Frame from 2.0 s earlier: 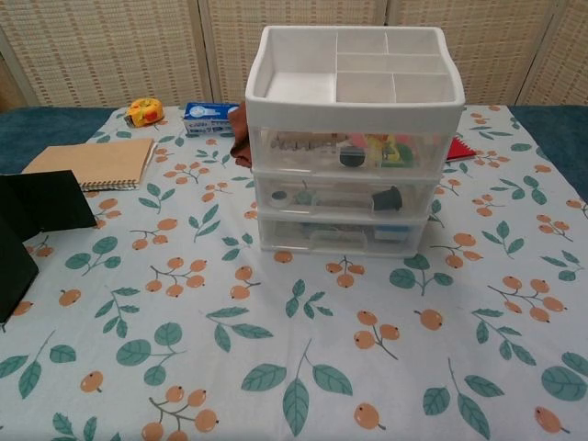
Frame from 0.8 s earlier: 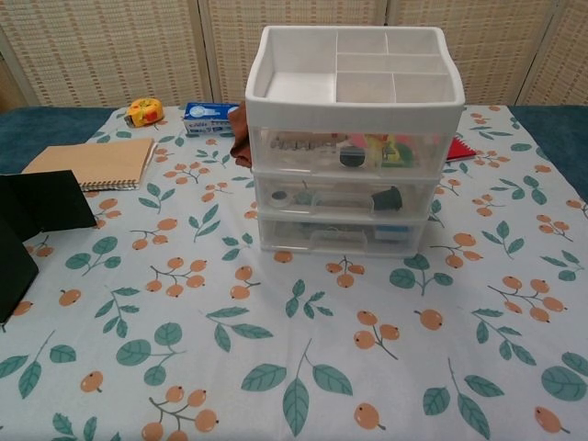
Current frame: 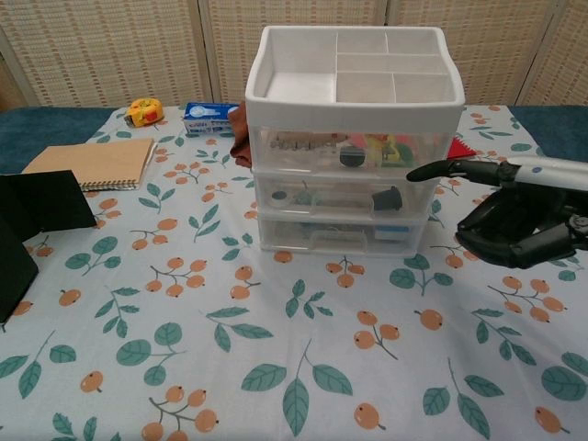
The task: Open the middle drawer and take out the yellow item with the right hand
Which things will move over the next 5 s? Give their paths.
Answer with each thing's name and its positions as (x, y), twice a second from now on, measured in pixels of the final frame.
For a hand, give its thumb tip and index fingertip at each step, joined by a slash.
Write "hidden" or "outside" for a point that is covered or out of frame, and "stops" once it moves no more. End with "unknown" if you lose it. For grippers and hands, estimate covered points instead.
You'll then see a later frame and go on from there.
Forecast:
clear plastic drawer: (350, 134) (350, 134) (350, 134) (349, 134) (348, 135) (348, 142) (350, 150) (351, 152) (351, 152) (351, 152) (351, 173)
yellow candy packet: (382, 148) (382, 148) (382, 148) (381, 148) (379, 148) (381, 157) (384, 164) (386, 166) (386, 166) (387, 167) (389, 185)
wooden stick with red band: (311, 137) (311, 137) (311, 137) (310, 137) (308, 138) (307, 146) (308, 153) (309, 155) (309, 155) (309, 155) (310, 170)
silver beaded strip: (303, 145) (303, 145) (303, 145) (303, 145) (301, 146) (299, 155) (300, 163) (300, 164) (300, 164) (300, 164) (296, 184)
black round disc: (352, 156) (352, 156) (352, 156) (351, 156) (349, 157) (349, 166) (352, 174) (353, 176) (353, 176) (353, 176) (353, 200)
right robot hand: (458, 235)/(408, 176) (381, 226)/(345, 174) (358, 224)/(329, 171) (347, 220)/(318, 170) (344, 217)/(312, 171) (348, 226)/(311, 182) (362, 246)/(324, 190) (380, 252)/(329, 182) (433, 202)/(377, 139) (432, 201)/(377, 156) (441, 222)/(379, 190)

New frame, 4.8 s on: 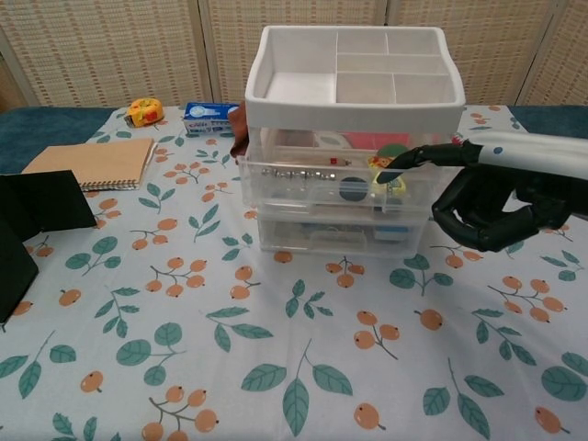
clear plastic drawer: (350, 164) (352, 188) (353, 193) stops
yellow candy packet: (388, 176) (390, 198) (392, 203) (393, 206) (393, 206) (393, 206) (393, 206) (393, 205) (393, 203) (389, 200) (384, 178)
wooden stick with red band: (311, 161) (308, 185) (307, 192) stops
silver beaded strip: (299, 175) (293, 199) (297, 205) stops
black round disc: (353, 189) (353, 216) (354, 219) stops
right robot hand: (435, 210)/(378, 180) (448, 239)/(382, 205) (464, 196)/(390, 124) (434, 163)/(369, 90) (372, 166)/(327, 124) (375, 185)/(322, 150) (394, 189)/(335, 164) (411, 195)/(353, 176) (409, 202)/(351, 187) (404, 202)/(358, 189) (398, 181)/(369, 169)

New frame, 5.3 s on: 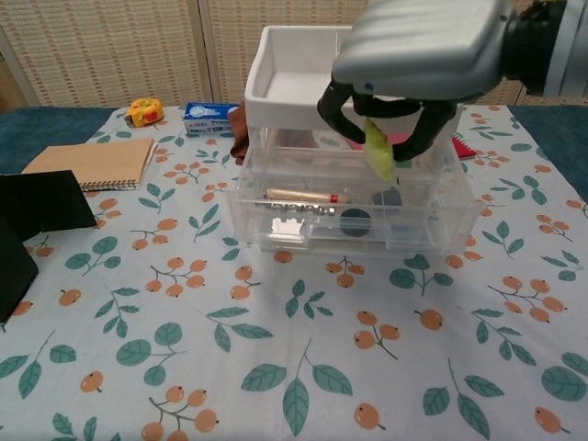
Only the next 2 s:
yellow candy packet: (379, 151) (499, 113) (537, 192) (456, 254) (425, 268)
right robot hand: (393, 153)/(365, 140) (520, 121)/(485, 95) (556, 202)/(525, 175) (532, 242)/(479, 182) outside

